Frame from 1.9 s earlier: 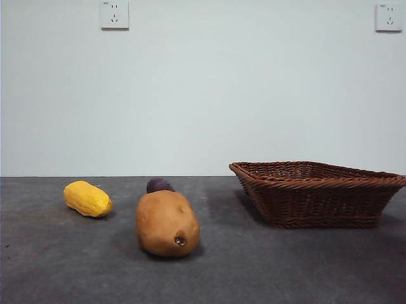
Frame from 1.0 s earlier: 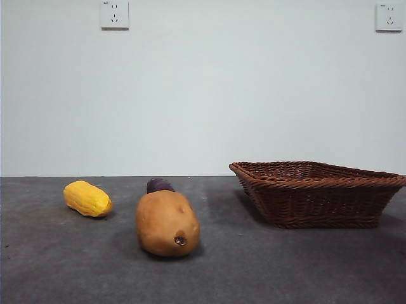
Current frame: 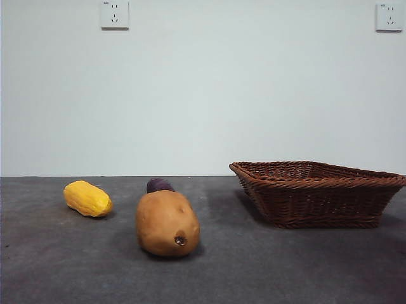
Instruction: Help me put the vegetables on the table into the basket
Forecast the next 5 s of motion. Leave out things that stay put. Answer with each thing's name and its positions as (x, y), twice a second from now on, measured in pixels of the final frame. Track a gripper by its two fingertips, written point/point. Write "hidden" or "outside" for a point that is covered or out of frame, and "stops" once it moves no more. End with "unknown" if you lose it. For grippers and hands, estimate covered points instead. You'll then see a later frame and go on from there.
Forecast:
yellow corn cob: (88, 199) (88, 199) (88, 199) (88, 199) (88, 199) (88, 199) (88, 199) (88, 199) (88, 199) (87, 190) (164, 93)
brown wicker basket: (318, 194) (318, 194) (318, 194) (318, 194) (318, 194) (320, 186) (327, 156) (334, 129) (335, 125) (335, 126) (329, 134)
left gripper: outside outside (0, 98)/(32, 89) (0, 114)/(30, 105) (0, 134)/(19, 125) (4, 139)/(19, 130) (18, 131)/(39, 121) (40, 176)/(96, 162) (50, 201)/(110, 190) (75, 194)/(101, 188) (152, 101)/(176, 86)
right gripper: outside outside (401, 90)/(405, 111) (362, 108)/(400, 133) (333, 150)/(381, 166) (341, 169)/(367, 169) (351, 136)/(360, 135) (361, 108)/(367, 107) (362, 103)/(369, 102) (364, 103)/(370, 102) (356, 111)/(363, 109)

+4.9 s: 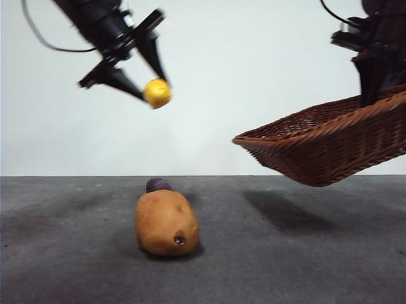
yellow corn cob: (157, 93) (212, 94) (230, 123) (263, 141) (286, 142) (286, 140) (286, 139) (282, 140) (218, 139) (195, 139) (225, 142)
brown potato: (167, 224) (167, 224) (167, 224) (167, 224) (167, 224) (167, 224) (164, 225) (179, 150) (236, 64) (235, 105) (267, 133)
brown wicker basket: (336, 135) (282, 130) (302, 130) (330, 132) (348, 136) (348, 135) (348, 134) (345, 134) (295, 130) (274, 129) (298, 131)
left gripper: (146, 101)/(169, 85) (198, 100)/(226, 87) (159, 78)/(202, 60) (125, 77)/(181, 58) (119, 151)/(187, 137) (124, 209)/(200, 201) (131, 229)/(196, 225) (155, 158)/(211, 154) (214, 88)/(270, 59) (207, 102)/(273, 77) (164, 126)/(227, 105)
right gripper: (364, 111)/(370, 110) (303, 106)/(309, 105) (323, 107)/(330, 105) (356, 110)/(362, 108) (379, 114)/(385, 112) (379, 112)/(385, 110) (379, 111)/(385, 109) (376, 110)/(382, 108) (316, 106)/(323, 104) (295, 103)/(302, 101) (321, 107)/(328, 105)

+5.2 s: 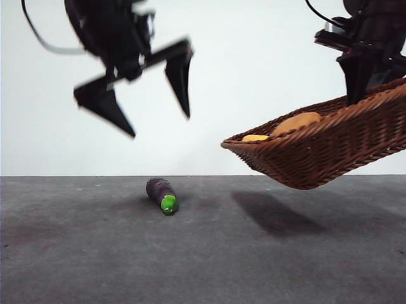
yellow corn cob: (258, 146) (265, 146) (265, 146) (264, 145) (264, 145) (263, 144) hidden hidden hidden (263, 167) (258, 178)
brown potato: (297, 136) (307, 137) (310, 138) (311, 138) (310, 138) (309, 139) hidden hidden (284, 123) (299, 166) (289, 187)
purple eggplant: (162, 194) (162, 194) (162, 194) (162, 194) (164, 179) (191, 132) (247, 74) (246, 65) hidden hidden hidden
brown wicker basket: (327, 134) (333, 136) (334, 138) (333, 138) (333, 138) (324, 128) (304, 104) (295, 100) (307, 125) (325, 171) (315, 194)
left gripper: (134, 137)/(189, 118) (138, 185)/(188, 175) (136, 186)/(180, 179) (136, 192)/(178, 186) (146, 181)/(177, 178) (183, 130)/(205, 130) (238, 76)/(264, 77) (229, 65)/(259, 63) (184, 61)/(230, 41) outside outside
right gripper: (350, 111)/(357, 109) (357, 115)/(363, 113) (356, 118)/(362, 117) (355, 119)/(362, 117) (354, 119)/(361, 117) (347, 110)/(353, 108) (330, 89)/(336, 88) (322, 85)/(328, 83) (332, 103)/(338, 101) (348, 151)/(354, 149) (342, 162)/(355, 164)

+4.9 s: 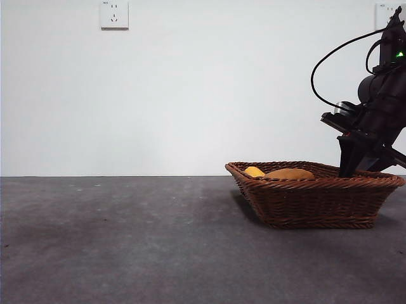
right gripper: (341, 180)/(348, 179) (346, 94)/(382, 107) (365, 27)/(405, 41) outside outside outside (398, 9)/(405, 25) (397, 8)/(405, 25) (397, 10)/(405, 27) outside outside

